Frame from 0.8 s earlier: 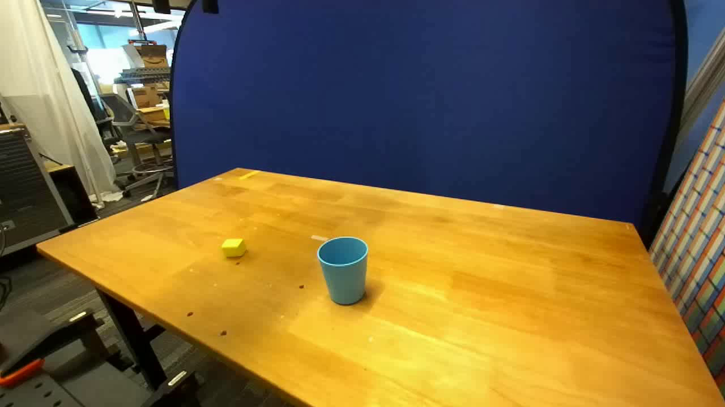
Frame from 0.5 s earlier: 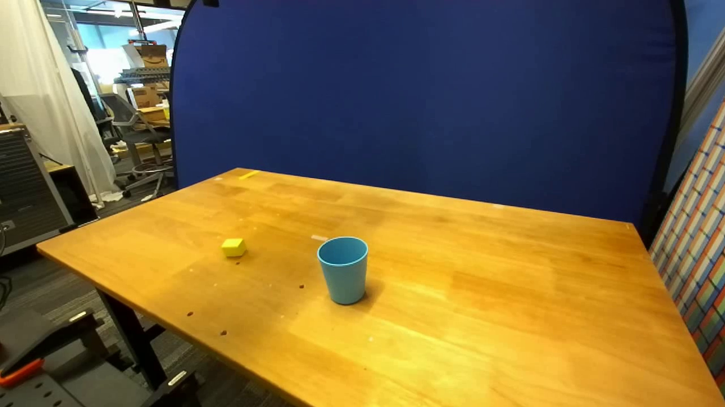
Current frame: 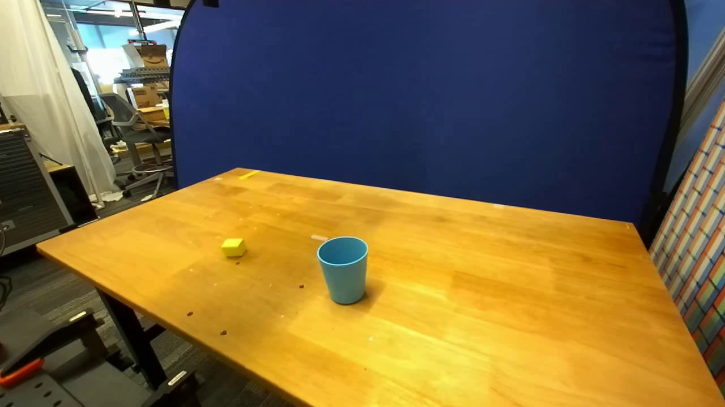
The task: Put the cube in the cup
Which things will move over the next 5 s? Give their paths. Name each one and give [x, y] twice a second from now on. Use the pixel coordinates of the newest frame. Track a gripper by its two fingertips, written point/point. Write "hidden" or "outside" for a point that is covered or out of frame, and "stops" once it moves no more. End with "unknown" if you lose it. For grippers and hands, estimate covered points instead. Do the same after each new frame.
yellow cube: [233, 248] [233, 248] [233, 248] [233, 248] [233, 248] [233, 248] [233, 248] [232, 246] [235, 234] [254, 196] [274, 197]
gripper: [213, 5]/[167, 7] [227, 70]/[184, 66] [222, 150]/[186, 146] [225, 176]/[191, 171] [233, 211]/[201, 202] [232, 243]/[203, 233] [250, 250]/[222, 243] [240, 254]/[226, 250] [242, 244]/[231, 236] [259, 202]/[252, 194] [272, 206]/[272, 197]

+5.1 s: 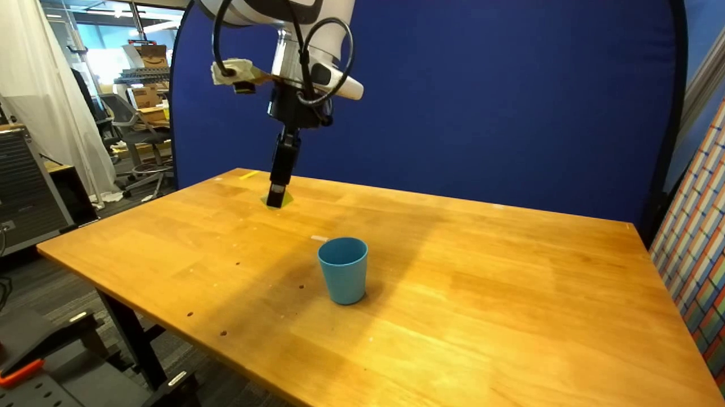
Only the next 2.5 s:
yellow cube: [276, 198] [303, 208] [315, 207] [326, 203] hidden hidden
gripper: [275, 208]/[277, 199] [296, 220]/[307, 212] [307, 217]/[322, 211] [317, 211]/[332, 207] [322, 211]/[342, 205] [310, 193]/[329, 186]

